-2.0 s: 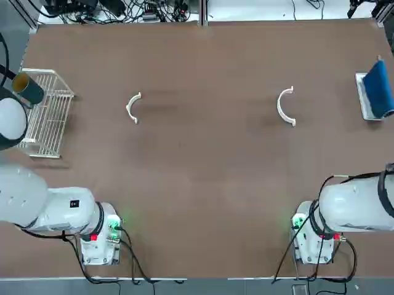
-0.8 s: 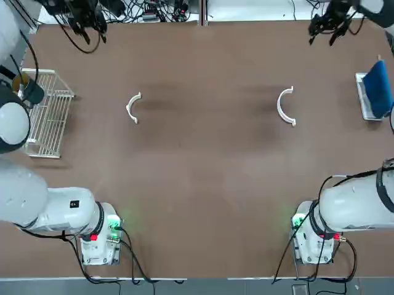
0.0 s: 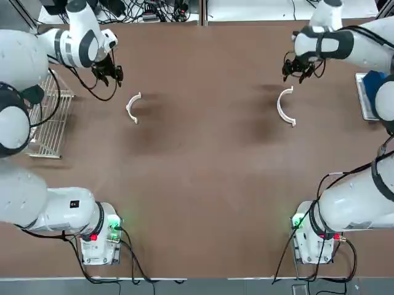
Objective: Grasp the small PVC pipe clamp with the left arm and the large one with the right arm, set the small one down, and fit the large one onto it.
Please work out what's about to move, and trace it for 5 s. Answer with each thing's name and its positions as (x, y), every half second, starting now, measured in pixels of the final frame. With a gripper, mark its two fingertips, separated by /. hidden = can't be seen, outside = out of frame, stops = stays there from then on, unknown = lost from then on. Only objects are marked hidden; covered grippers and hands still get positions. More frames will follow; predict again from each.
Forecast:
small white PVC pipe clamp: (133, 108) (133, 108) (133, 108) (133, 108) (133, 106) (139, 95) (164, 86) (195, 88) (209, 103) (216, 108) (217, 108)
large white PVC pipe clamp: (285, 106) (285, 106) (285, 106) (285, 106) (286, 107) (286, 107) (287, 106) (290, 96) (297, 76) (298, 66) (293, 64)
left gripper: (107, 85)/(120, 86) (114, 94)/(127, 95) (121, 102)/(132, 104) (124, 107)/(132, 108) (125, 107)/(131, 107) (132, 95)/(136, 96) (156, 86)/(160, 87) (187, 89)/(191, 89) (202, 103)/(207, 103) (209, 109)/(214, 109) (208, 108)/(218, 109)
right gripper: (284, 81)/(300, 83) (279, 93)/(293, 95) (275, 103)/(286, 104) (276, 106)/(283, 107) (277, 106)/(282, 106) (277, 105)/(281, 106) (278, 104)/(282, 104) (281, 95)/(285, 96) (286, 76)/(291, 76) (287, 67)/(291, 67) (281, 65)/(286, 65)

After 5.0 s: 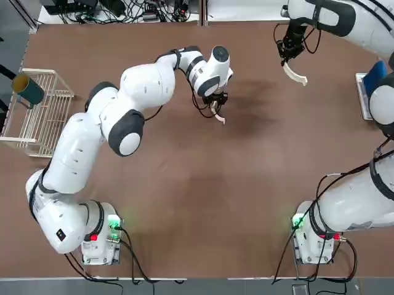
large white PVC pipe clamp: (293, 64) (278, 63) (258, 68) (225, 85) (212, 96) (212, 100) (213, 104) (214, 107) stops
left gripper: (208, 108)/(218, 109) (204, 98)/(218, 98) (178, 75)/(192, 74) (140, 50)/(158, 50) (104, 34)/(124, 34) (86, 28)/(107, 27) (75, 25)/(97, 23) stops
right gripper: (281, 65)/(286, 65) (267, 62)/(272, 62) (248, 64)/(252, 64) (216, 81)/(220, 81) (203, 95)/(207, 95) (203, 101)/(207, 101) (204, 105)/(208, 105) (204, 107)/(209, 107) (205, 108)/(209, 108) (205, 108)/(210, 108) (206, 104)/(213, 105)

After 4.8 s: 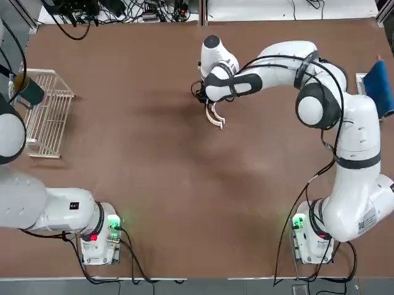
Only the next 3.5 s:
left gripper: (75, 26)/(97, 26) (73, 23)/(95, 22) (70, 19)/(92, 18) outside outside outside outside outside
right gripper: (204, 108)/(211, 108) (207, 100)/(216, 100) (210, 92)/(220, 93) (227, 70)/(241, 71) (254, 39)/(273, 40) (295, 25)/(317, 25) (333, 17)/(356, 16) (338, 17)/(361, 16)

